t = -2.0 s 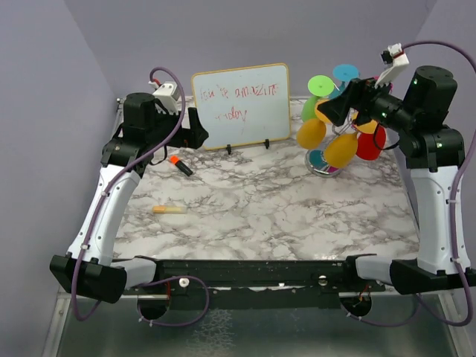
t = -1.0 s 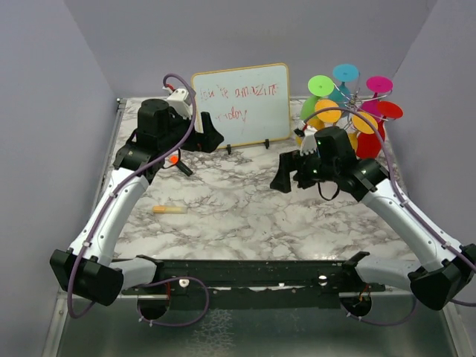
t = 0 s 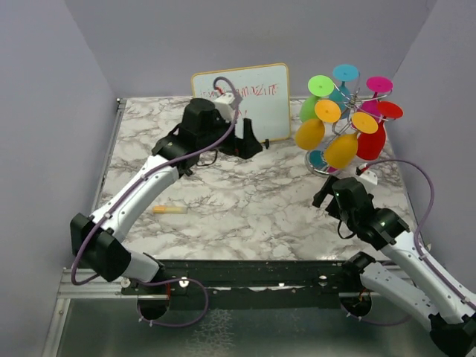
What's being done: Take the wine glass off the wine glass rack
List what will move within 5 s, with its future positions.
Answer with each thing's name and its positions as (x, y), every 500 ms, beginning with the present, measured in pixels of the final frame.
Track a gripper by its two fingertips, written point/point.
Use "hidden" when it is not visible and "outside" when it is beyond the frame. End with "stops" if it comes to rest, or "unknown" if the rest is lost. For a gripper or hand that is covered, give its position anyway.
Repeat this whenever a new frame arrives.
robot's left gripper: (241, 139)/(262, 147) (297, 126)/(318, 135) (288, 135)/(310, 143) (280, 134)/(303, 142) (275, 132)/(299, 140) (271, 134)/(295, 142) (247, 133)/(273, 140) (232, 132)/(257, 136) (229, 135)/(254, 137) (227, 134)/(252, 137) (229, 138)/(254, 142)
robot's right gripper: (317, 195)/(342, 207) (324, 202)/(342, 219) (322, 192)/(334, 206) (318, 175)/(324, 185) (312, 166)/(316, 174) (307, 160)/(311, 169) (316, 176)/(322, 189) (325, 183)/(336, 200) (341, 176)/(355, 192) (351, 152)/(367, 165) (354, 125)/(369, 139)

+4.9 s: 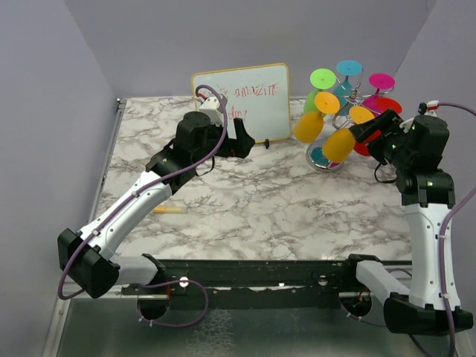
orange plastic wine glass: (344, 139) (344, 138) (343, 138) (342, 139) (346, 139) (350, 140) (356, 140) (355, 133) (348, 134) (342, 134) (341, 132)
robot's left gripper: (229, 137)/(254, 141) (230, 140)/(255, 144) (231, 140)/(255, 145) (234, 143)/(258, 147) (237, 146)/(261, 149) stops
robot's right gripper: (353, 128)/(368, 142) (356, 117)/(369, 131) (366, 117)/(372, 128) (367, 119)/(368, 125) (367, 120)/(367, 122) (367, 120)/(367, 122) (370, 118)/(371, 121) (370, 120)/(370, 120) (365, 124)/(365, 124) (363, 121)/(363, 121) (365, 118)/(365, 118)

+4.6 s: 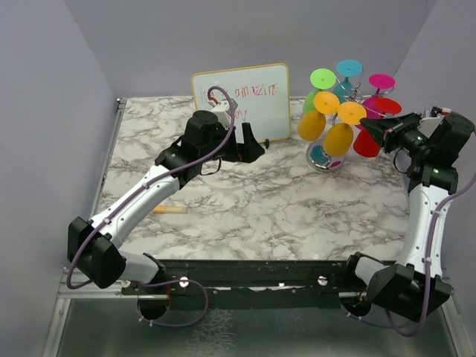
orange plastic wine glass: (341, 134) (341, 132) (341, 129) (349, 133) (350, 137) (349, 141) (349, 144) (356, 142) (345, 157) (323, 171) (306, 172)
robot's left gripper: (242, 147)/(264, 150) (241, 146)/(263, 149) (241, 146)/(263, 149) (241, 146)/(263, 149) (240, 146)/(263, 149) (236, 149)/(259, 153) (235, 150)/(257, 154) (233, 155)/(255, 158) (225, 160)/(247, 165) (246, 154)/(261, 159) (275, 170)/(284, 173)
robot's right gripper: (363, 120)/(363, 120) (365, 118)/(365, 118) (369, 118)/(369, 118) (374, 119)/(374, 119) (373, 122)/(373, 123) (372, 124)/(372, 125) (371, 129)/(371, 129) (377, 127)/(377, 128) (359, 143)/(359, 143) (332, 162)/(332, 162) (320, 168)/(320, 168)

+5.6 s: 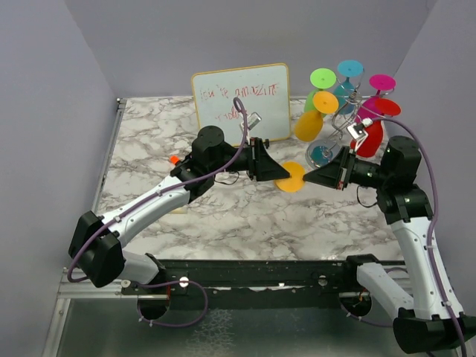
orange plastic wine glass: (291, 176) (285, 176) (283, 177) (273, 169) (271, 167) (271, 166) (269, 167) (268, 172) (263, 175) (261, 182) (263, 184)
robot's left gripper: (287, 172)/(290, 173) (289, 176)/(289, 176) (287, 178)/(287, 178) (276, 168)/(276, 168) (277, 169)/(277, 169) (276, 169)/(277, 169) (248, 153)/(258, 160) (234, 152)/(245, 157) (236, 146)/(247, 152) (250, 151)/(254, 159) (258, 165)/(257, 171)
robot's right gripper: (304, 176)/(304, 176) (296, 176)/(297, 176) (287, 181)/(287, 180) (285, 183)/(285, 182) (280, 179)/(280, 177) (277, 177)/(277, 177) (276, 187)/(276, 186) (277, 200)/(277, 199) (278, 206)/(278, 206) (278, 214)/(278, 213) (280, 217)/(280, 217)

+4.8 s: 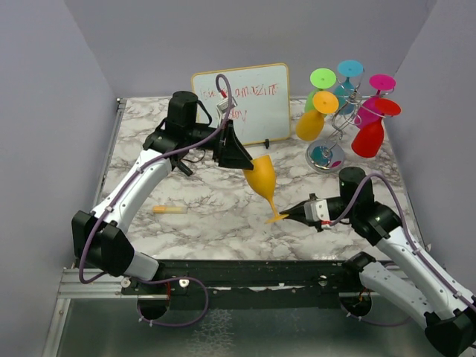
orange plastic wine glass: (263, 183) (263, 187) (262, 187) (260, 189) (258, 188) (249, 184) (236, 177) (230, 172) (224, 173) (220, 161) (208, 165)
robot's left gripper: (253, 159)/(254, 166) (259, 168)/(257, 173) (258, 171)/(257, 173) (256, 177)/(256, 178) (254, 180)/(254, 180) (259, 174)/(259, 174) (241, 172)/(241, 172) (240, 169)/(240, 169) (233, 174)/(233, 174) (227, 159)/(227, 159) (219, 163)/(219, 163)
robot's right gripper: (279, 215)/(279, 215) (280, 218)/(280, 218) (280, 218)/(280, 217) (280, 218)/(280, 218) (282, 218)/(281, 209) (287, 216)/(285, 200) (288, 211)/(289, 192) (285, 167)/(299, 143) (310, 143)/(325, 132) (324, 128)/(346, 128) (304, 146)/(326, 143)

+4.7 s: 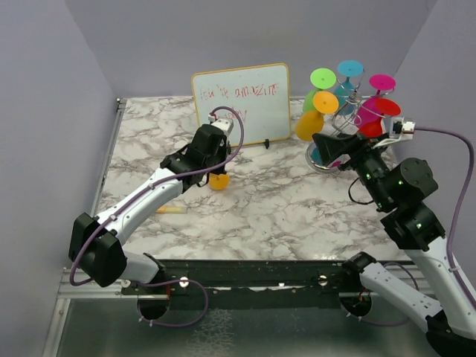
orange plastic wine glass: (215, 164) (204, 166) (193, 168) (196, 166) (200, 165) (200, 163) (193, 163) stops
robot's left gripper: (223, 162)/(223, 162) (216, 162)/(216, 162) (201, 160)/(201, 160) (194, 155)/(194, 155) (207, 157)/(207, 157) (209, 155)/(209, 155) (199, 155)/(200, 155) (188, 157)/(208, 162) (182, 142)/(209, 147) (192, 130)/(219, 136) (200, 134)/(226, 141)
robot's right gripper: (316, 133)/(338, 133) (302, 156)/(324, 150) (304, 164)/(327, 155) (301, 158)/(324, 155) (303, 157)/(325, 154) (303, 157)/(325, 154) (302, 157)/(324, 154) (302, 157)/(324, 154) (296, 160)/(318, 159) (321, 182)/(346, 194) (330, 186)/(350, 204)

